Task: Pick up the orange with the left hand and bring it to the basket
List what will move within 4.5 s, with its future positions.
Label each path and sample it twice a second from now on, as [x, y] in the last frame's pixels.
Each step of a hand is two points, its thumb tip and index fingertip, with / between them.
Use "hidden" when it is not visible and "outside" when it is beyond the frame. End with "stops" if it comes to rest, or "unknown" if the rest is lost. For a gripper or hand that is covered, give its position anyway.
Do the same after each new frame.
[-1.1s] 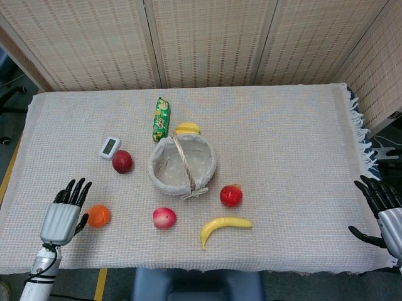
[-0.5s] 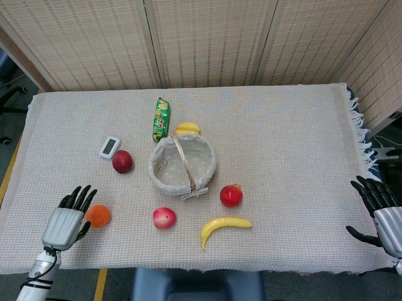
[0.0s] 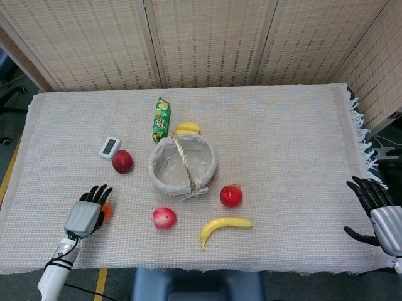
orange: [100, 213] [99, 215] [99, 217] [99, 217] [96, 208] [94, 194] [141, 172] [165, 165] [180, 162] [199, 159]
left robot hand: [102, 213]/[112, 189] [102, 221]/[111, 196] [101, 235]/[109, 204] [102, 230]/[109, 199] [100, 218]/[102, 198] [98, 205]/[100, 185] [143, 184]/[146, 165] [167, 178]/[171, 154] [165, 177]/[171, 147] [160, 177]/[166, 147]

